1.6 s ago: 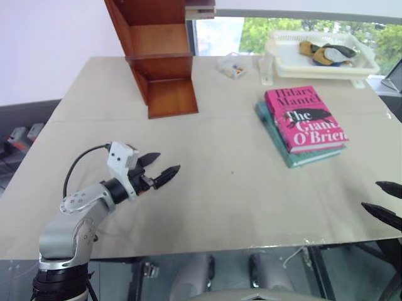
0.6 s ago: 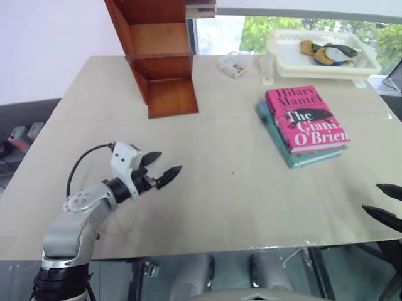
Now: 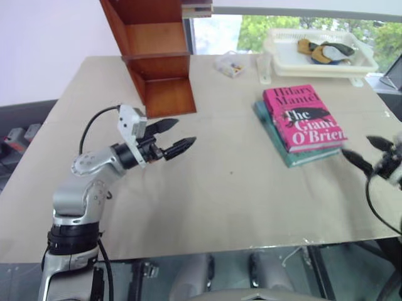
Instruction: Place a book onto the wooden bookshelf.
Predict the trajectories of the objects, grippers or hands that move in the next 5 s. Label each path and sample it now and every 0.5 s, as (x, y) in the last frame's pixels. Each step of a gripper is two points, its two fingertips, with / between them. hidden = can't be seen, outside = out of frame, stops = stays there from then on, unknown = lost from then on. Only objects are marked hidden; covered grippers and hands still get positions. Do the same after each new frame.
pink hardcover book: (303, 118) (298, 116) (293, 114) (276, 115) (266, 116) (267, 118) (271, 119) stops
teal hardcover book: (298, 130) (294, 128) (290, 127) (276, 127) (267, 127) (268, 128) stops
left gripper: (179, 120)/(197, 137) (183, 124)/(197, 144) (186, 128)/(197, 152) (187, 128)/(196, 152) (188, 126)/(198, 150) (205, 113)/(215, 136) (233, 101)/(242, 125) (260, 104)/(265, 131) (265, 117)/(268, 142) (262, 131)/(264, 152) (259, 136)/(258, 155)
right gripper: (366, 137)/(341, 149) (344, 122)/(330, 137) (321, 108)/(320, 125) (296, 116)/(301, 126) (288, 125)/(294, 129) (307, 145)/(302, 155) (336, 167)/(321, 186) (365, 176)/(343, 197) (372, 175)/(347, 196) (371, 168)/(346, 190) (370, 167)/(345, 189)

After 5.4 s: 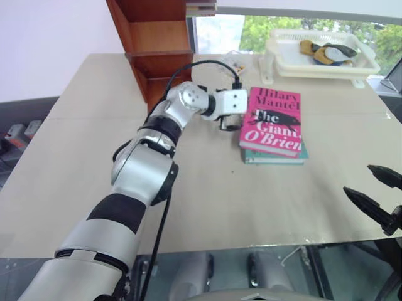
pink hardcover book: (272, 120) (276, 121) (278, 122) (279, 122) (271, 132) (265, 132) (265, 132) (265, 132) (266, 132) (269, 132) (254, 100)
left gripper: (249, 109)/(244, 127) (251, 133)/(241, 157) (255, 139)/(243, 162) (262, 140)/(247, 162) (256, 154)/(237, 176) (267, 147)/(251, 173) (264, 110)/(258, 139) (241, 121)/(236, 131) (244, 124)/(241, 140) (251, 132)/(247, 141) (237, 105)/(236, 114)
right gripper: (367, 166)/(343, 187) (369, 165)/(345, 186) (371, 166)/(347, 187) (373, 166)/(349, 186) (376, 162)/(351, 183) (373, 161)/(349, 182) (371, 161)/(347, 182) (369, 168)/(348, 192) (371, 171)/(351, 196) (374, 171)/(352, 195) (366, 169)/(353, 197)

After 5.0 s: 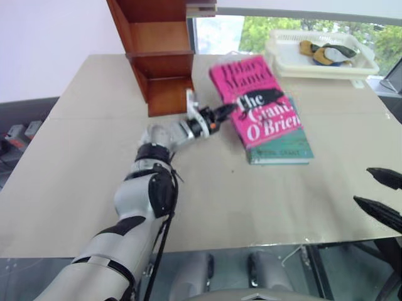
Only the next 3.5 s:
pink hardcover book: (254, 100) (251, 35) (242, 13) (215, 26) (188, 32) (181, 37) (180, 40) (180, 40)
left gripper: (237, 105)/(236, 114) (242, 37)/(238, 50) (234, 9)/(228, 25) (208, 21)/(203, 35) (182, 26)/(179, 41) (175, 28)/(172, 47) (176, 27)/(171, 52) (178, 24)/(173, 49)

